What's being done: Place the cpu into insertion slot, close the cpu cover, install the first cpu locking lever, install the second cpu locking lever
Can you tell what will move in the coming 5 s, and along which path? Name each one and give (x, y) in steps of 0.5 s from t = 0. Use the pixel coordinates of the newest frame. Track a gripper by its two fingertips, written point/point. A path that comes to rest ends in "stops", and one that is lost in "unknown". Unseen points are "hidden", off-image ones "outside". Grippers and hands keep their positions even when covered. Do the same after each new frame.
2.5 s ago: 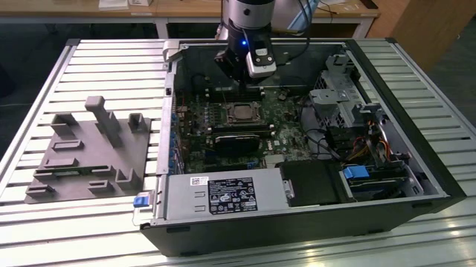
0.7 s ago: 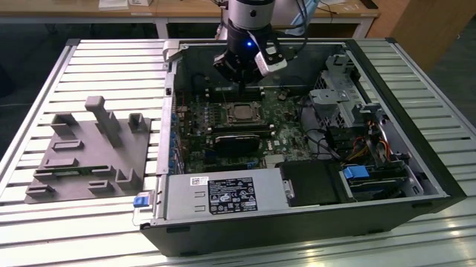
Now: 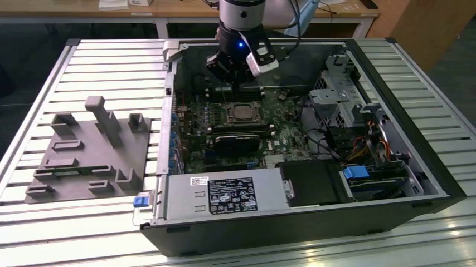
gripper: (235, 98)/(235, 98) (235, 99)/(234, 99) (229, 99)/(229, 99) (224, 99)/(223, 99) (222, 99)/(221, 99) (220, 98)/(219, 98) (218, 97)/(218, 97) stops

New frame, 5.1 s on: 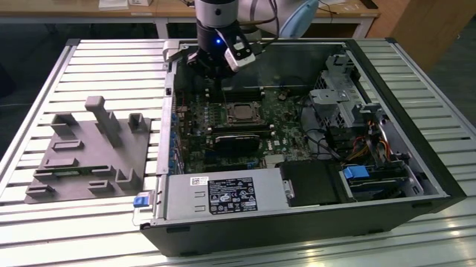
metal cpu locking lever: (224, 96) (226, 95) (229, 95) (234, 96) (239, 98) stops
gripper: (219, 94)/(218, 94) (222, 94)/(221, 94) (227, 94)/(227, 94) (234, 94)/(233, 94) (234, 93)/(234, 93) (234, 94)/(234, 94) (235, 95)/(235, 95) (236, 96)/(235, 96) stops

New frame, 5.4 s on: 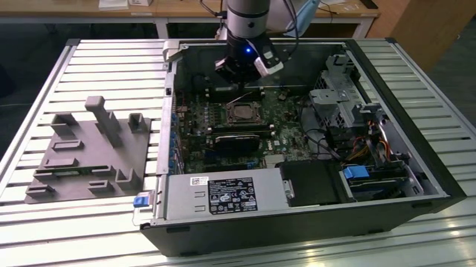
gripper: (240, 96)/(240, 96) (241, 96)/(240, 96) (242, 96)/(241, 96) (243, 97)/(243, 97) (244, 97)/(244, 97) (245, 97)/(245, 98) (246, 99)/(246, 99) stops

